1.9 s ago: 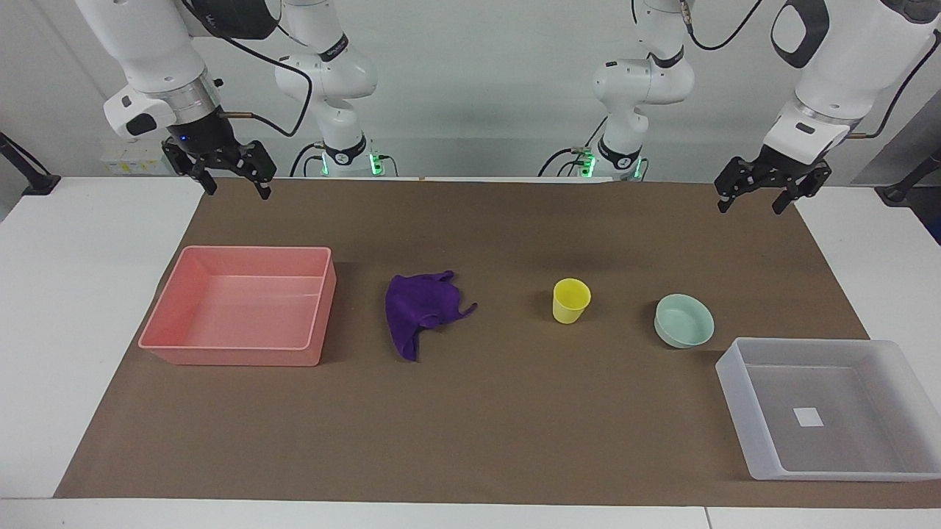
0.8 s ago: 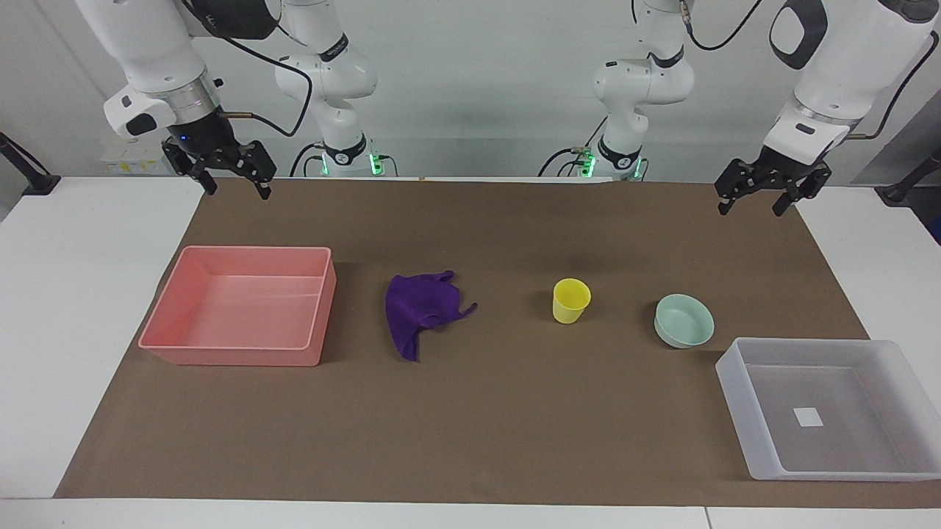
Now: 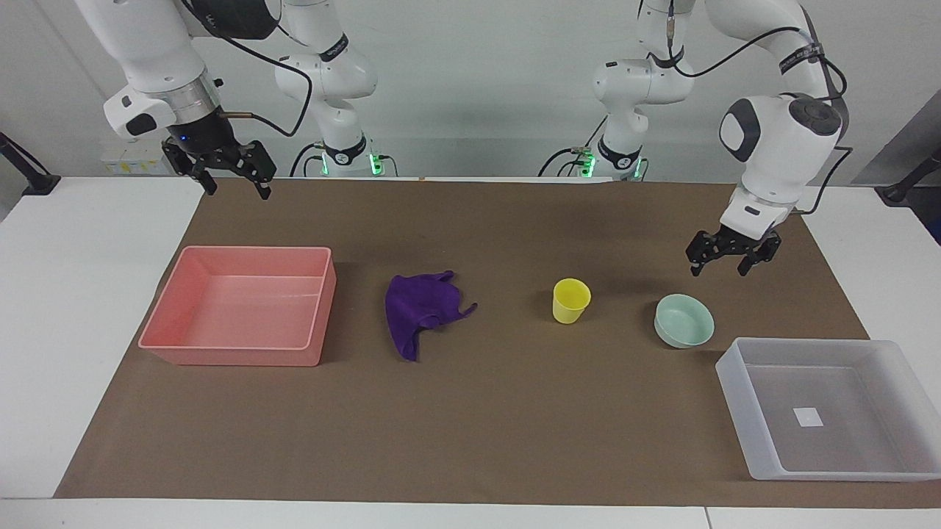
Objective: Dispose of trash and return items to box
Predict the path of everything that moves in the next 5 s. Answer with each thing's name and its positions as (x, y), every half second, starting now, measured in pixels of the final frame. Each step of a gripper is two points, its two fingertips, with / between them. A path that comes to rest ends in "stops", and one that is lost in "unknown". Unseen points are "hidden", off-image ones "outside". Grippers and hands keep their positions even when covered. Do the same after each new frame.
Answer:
pale green bowl: (684, 320) (684, 320) (684, 320) (681, 309) (702, 308) (769, 329) (795, 359) (839, 423) (819, 418) (809, 414) (809, 414)
robot's left gripper: (697, 273)/(741, 273) (696, 312)/(737, 309) (687, 323)/(712, 320) (699, 309)/(701, 309) (737, 296)/(739, 296) (810, 337)/(812, 337) (868, 404)/(869, 403) (858, 415)/(859, 414) (830, 407)/(841, 401) (817, 373)/(843, 363) (706, 305)/(750, 301)
robot's right gripper: (214, 190)/(264, 195) (214, 190)/(264, 195) (214, 190)/(264, 195) (214, 190)/(264, 195) (214, 190)/(264, 195) (214, 190)/(264, 195) (214, 190)/(264, 195) (214, 190)/(264, 195) (220, 194)/(270, 198) (300, 243)/(348, 244) (363, 292)/(405, 291)

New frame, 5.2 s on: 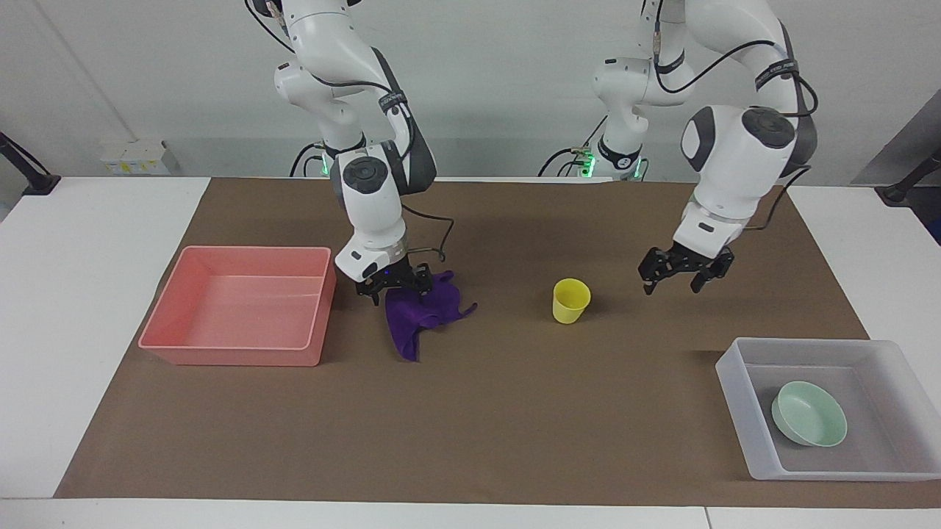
yellow cup: (570, 300) (570, 300) (569, 300) (578, 301) (675, 317) (795, 343) (837, 383) (831, 396) (820, 399) stops
purple cloth: (423, 310) (424, 311) (423, 312) (412, 304) (366, 287) (304, 272) (229, 277) (251, 282) (269, 294) (269, 307) (269, 306)
robot's left gripper: (650, 292)/(693, 291) (585, 291)/(626, 292) (567, 301)/(593, 303) (592, 306)/(593, 306) (696, 314)/(697, 314) (814, 339)/(816, 339) (854, 383)/(855, 382) (838, 396)/(839, 395) (824, 400)/(845, 391) (800, 365)/(846, 359) (727, 275)/(777, 278)
robot's right gripper: (377, 303)/(418, 300) (389, 304)/(423, 302) (404, 303)/(407, 303) (398, 281)/(400, 281) (378, 242)/(380, 243) (293, 244)/(296, 244) (212, 252)/(215, 252) (250, 264)/(253, 264) (252, 281)/(255, 281) (244, 292)/(258, 291) (233, 288)/(276, 292)

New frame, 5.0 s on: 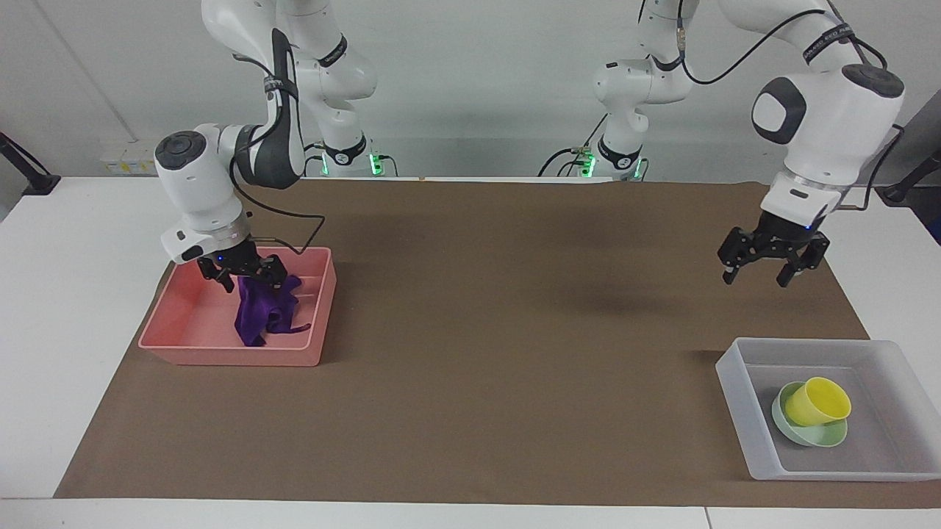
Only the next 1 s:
robot's left gripper: (732, 282)/(782, 284) (716, 229)/(767, 233) (721, 206)/(772, 211)
robot's right gripper: (231, 289)/(274, 293) (241, 264)/(285, 271) (213, 214)/(262, 222)

